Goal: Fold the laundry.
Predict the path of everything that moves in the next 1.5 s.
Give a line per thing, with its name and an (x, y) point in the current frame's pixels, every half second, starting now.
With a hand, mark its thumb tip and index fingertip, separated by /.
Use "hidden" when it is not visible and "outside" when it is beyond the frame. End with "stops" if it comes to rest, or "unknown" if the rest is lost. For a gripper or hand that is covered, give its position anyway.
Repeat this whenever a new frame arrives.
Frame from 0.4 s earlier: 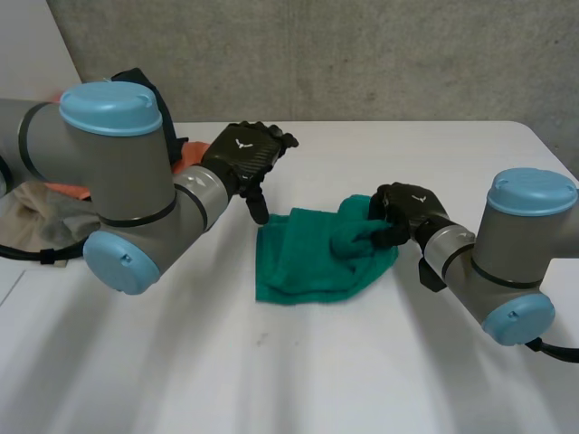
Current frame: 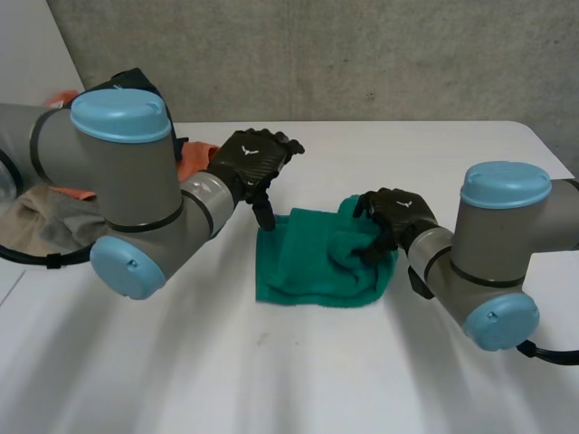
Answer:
green towel: (326, 252) (317, 255) (307, 258) (308, 257)
left robot hand: (269, 228)/(302, 150) (249, 203)/(275, 118) (231, 181)/(252, 93) (266, 262)/(280, 185)
right robot hand: (364, 259)/(356, 215) (324, 251)/(311, 222) (299, 241)/(278, 157) (323, 272)/(311, 201)

